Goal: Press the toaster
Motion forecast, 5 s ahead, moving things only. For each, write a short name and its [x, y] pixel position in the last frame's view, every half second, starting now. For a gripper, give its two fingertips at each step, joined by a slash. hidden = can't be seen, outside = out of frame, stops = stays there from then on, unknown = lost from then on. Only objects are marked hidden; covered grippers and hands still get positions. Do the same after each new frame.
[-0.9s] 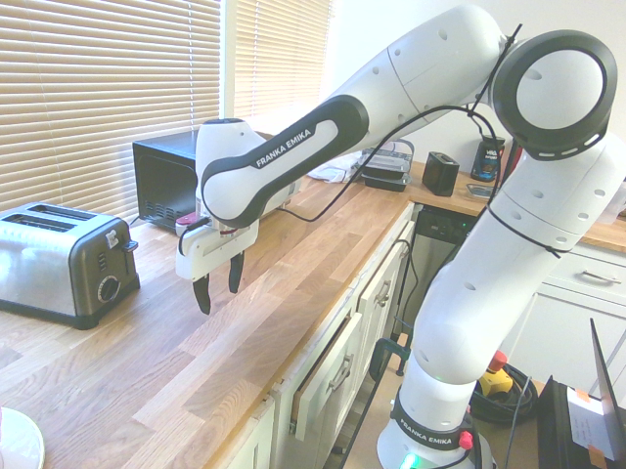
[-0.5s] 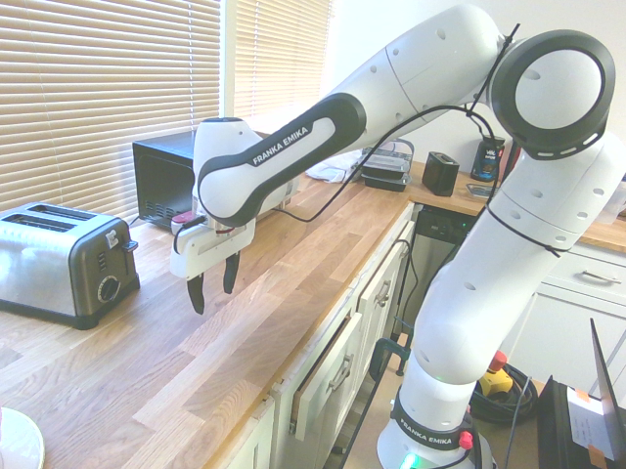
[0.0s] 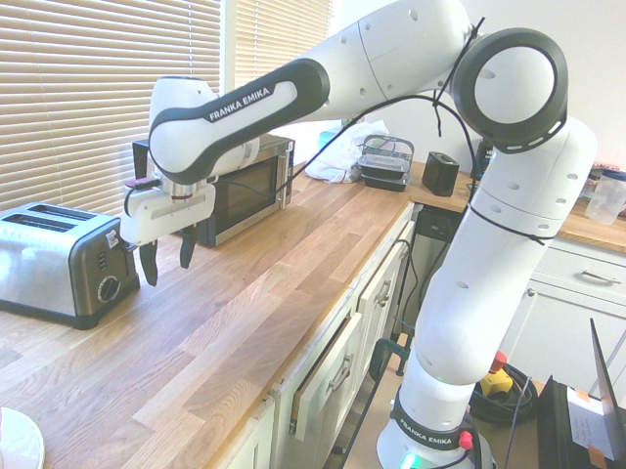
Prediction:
toaster lever: [130, 246] [130, 246] [130, 246] [130, 246] [130, 246] [130, 246] [130, 246] [130, 247] [131, 248] [132, 253] [132, 260]
robot gripper: [154, 285]/[185, 268] [134, 264]/[166, 250] [114, 243]/[146, 232] [98, 226]/[131, 219] [101, 229]/[130, 222] [108, 231]/[129, 225] [117, 231]/[128, 228] [124, 234]/[127, 232] [125, 244]/[129, 242] [126, 253]/[130, 251] [128, 260]/[132, 258]

